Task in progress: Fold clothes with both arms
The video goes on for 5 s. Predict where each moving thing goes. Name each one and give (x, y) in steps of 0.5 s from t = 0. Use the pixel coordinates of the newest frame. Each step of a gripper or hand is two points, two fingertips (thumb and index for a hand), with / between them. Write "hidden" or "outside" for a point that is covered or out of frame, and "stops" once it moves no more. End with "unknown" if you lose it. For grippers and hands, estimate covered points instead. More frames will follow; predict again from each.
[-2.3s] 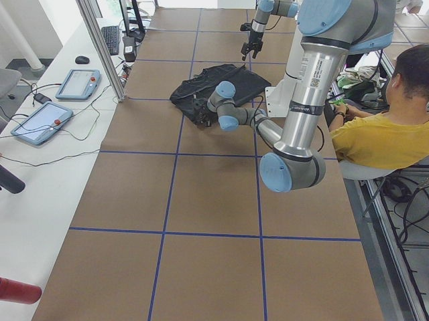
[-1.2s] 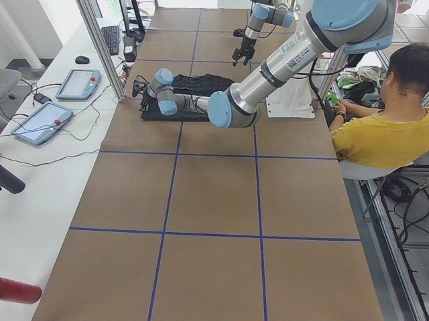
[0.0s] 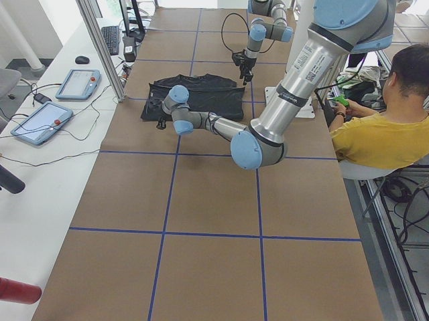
robot's right gripper: (244, 85)/(241, 79) (242, 89)/(238, 83) (242, 90)/(238, 84) (240, 89)/(239, 86) (238, 86)/(238, 86) (240, 83)/(240, 83) (243, 83)/(243, 83) (242, 84)/(242, 78) (237, 84)/(240, 79) stops

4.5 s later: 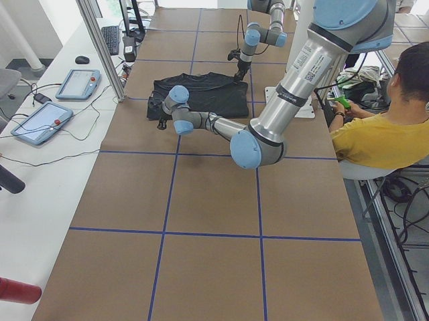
hand on the left: (340, 104)/(336, 102) (344, 105)/(340, 102) (347, 106)/(345, 102) (348, 106)/(346, 102) (349, 106)/(347, 102) (349, 105)/(348, 101) (350, 105)/(349, 101) (352, 107)/(353, 102) (351, 108)/(352, 104) (348, 109)/(346, 105) (346, 109)/(343, 106)
robot's left gripper: (159, 127)/(160, 117) (159, 126)/(160, 116) (159, 126)/(160, 117) (159, 127)/(160, 117) (159, 127)/(160, 117) (159, 125)/(160, 115) (181, 119)/(180, 108) (218, 111)/(214, 101) (239, 113)/(234, 105) (248, 119)/(243, 111) (247, 117)/(246, 114)

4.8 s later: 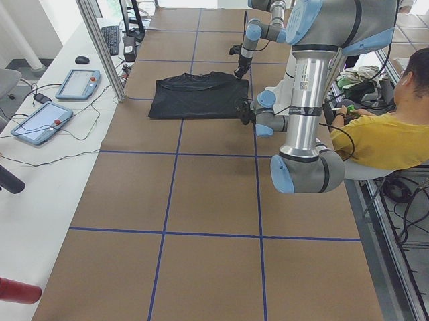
black T-shirt: (200, 96) (202, 95) (204, 95) (201, 94) (194, 95) (189, 95) (187, 95) stops
robot's left gripper: (248, 119)/(244, 112) (247, 114)/(247, 114) (248, 108)/(248, 108) (243, 92)/(243, 92) (205, 86)/(205, 86) (177, 99)/(177, 99) (155, 112)/(152, 106) (151, 112)/(147, 97) (151, 125)/(154, 110) (146, 161)/(156, 146) (144, 201)/(158, 182)
robot's right gripper: (238, 81)/(239, 81) (238, 82)/(239, 81) (239, 79)/(240, 79) (238, 62)/(239, 62) (208, 59)/(209, 59) (180, 67)/(181, 66) (154, 75)/(161, 72) (145, 70)/(158, 66) (146, 54)/(157, 50) (174, 31)/(178, 25) (195, 17)/(196, 11)

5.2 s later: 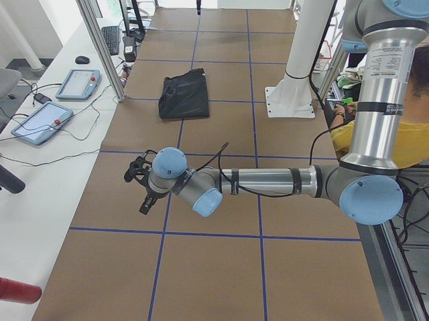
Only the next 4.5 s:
robot's left gripper: (146, 207)/(159, 187) (151, 200)/(163, 181) (156, 204)/(168, 185) (160, 213)/(171, 193) (157, 205)/(166, 185) (159, 201)/(168, 180) (160, 195)/(169, 175) (159, 191)/(169, 172) (157, 189)/(168, 169) (158, 187)/(169, 168)

